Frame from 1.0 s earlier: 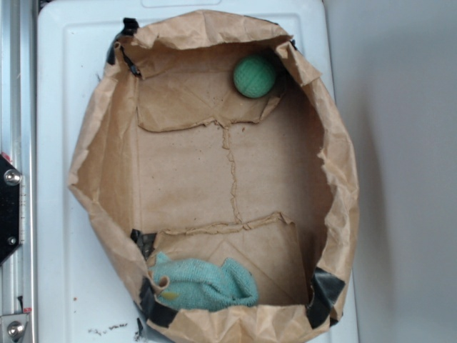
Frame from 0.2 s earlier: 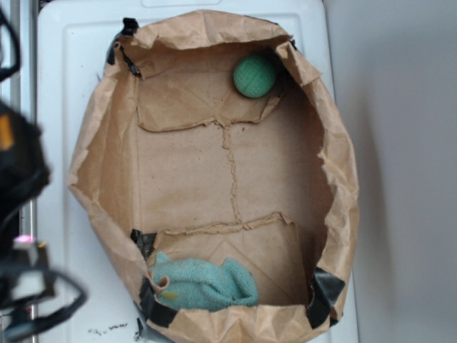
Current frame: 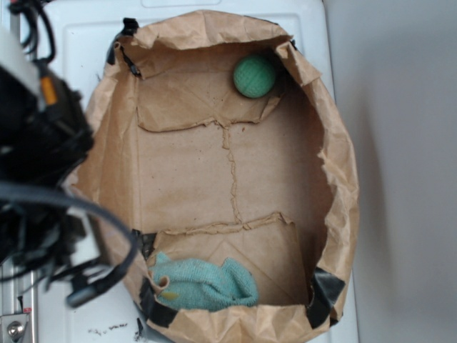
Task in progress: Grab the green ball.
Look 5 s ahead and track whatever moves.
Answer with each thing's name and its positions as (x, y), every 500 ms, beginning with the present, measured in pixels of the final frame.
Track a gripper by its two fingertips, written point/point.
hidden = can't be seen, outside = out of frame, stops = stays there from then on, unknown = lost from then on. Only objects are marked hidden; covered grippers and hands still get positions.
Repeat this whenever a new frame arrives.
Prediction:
robot's right gripper: (99, 112)/(127, 203) (162, 95)/(200, 168) (217, 92)/(262, 155) (233, 79)/(281, 136) (253, 79)/(302, 130) (263, 76)/(312, 124) (263, 77)/(312, 125) (261, 76)/(309, 122) (258, 34)/(305, 81) (251, 14)/(295, 62) (246, 3)/(289, 51)

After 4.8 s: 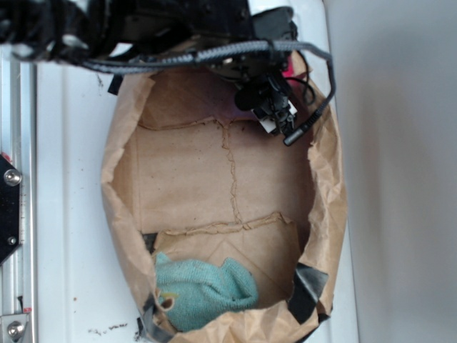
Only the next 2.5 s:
robot's right gripper: (246, 5)/(289, 53) (245, 7)/(288, 52) (253, 18)/(283, 49) (250, 22)/(274, 47) (234, 39)/(257, 66) (243, 102)/(264, 136)

